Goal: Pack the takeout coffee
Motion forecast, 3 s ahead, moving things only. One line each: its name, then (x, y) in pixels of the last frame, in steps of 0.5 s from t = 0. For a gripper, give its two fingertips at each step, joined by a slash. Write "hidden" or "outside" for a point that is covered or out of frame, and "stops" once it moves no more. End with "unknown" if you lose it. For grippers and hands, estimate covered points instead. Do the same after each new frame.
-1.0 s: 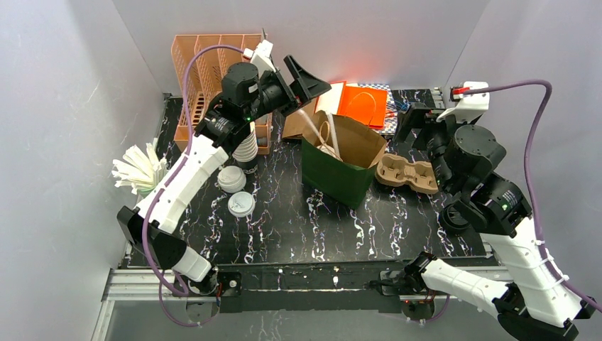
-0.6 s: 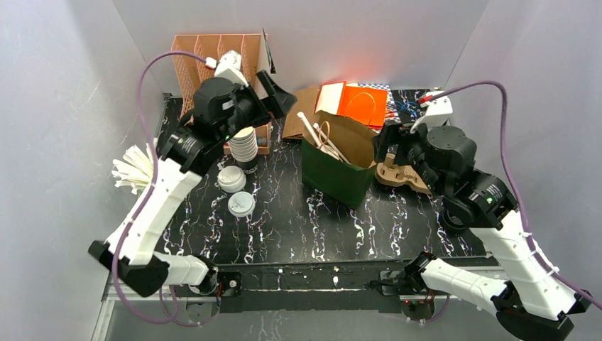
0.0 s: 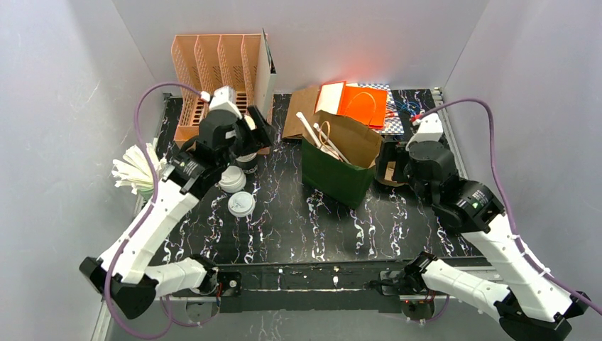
stack of white lids: (231, 179) (231, 179) (231, 179) (231, 179) (236, 177) (244, 178) (251, 180)
brown cardboard cup carrier: (407, 173) (408, 173) (409, 170) (404, 160) (401, 154) stops
robot's left gripper: (250, 136)/(274, 128) (210, 168)/(240, 159) (203, 192)/(234, 184) (188, 180)/(216, 170) (194, 183)/(221, 177) (202, 177)/(229, 173) (204, 176)/(231, 173)
robot's right gripper: (378, 158)/(410, 157) (391, 182)/(421, 191) (394, 186)/(419, 199) (395, 167)/(419, 174) (390, 161)/(414, 163) (386, 167)/(410, 168) (388, 166)/(412, 167)

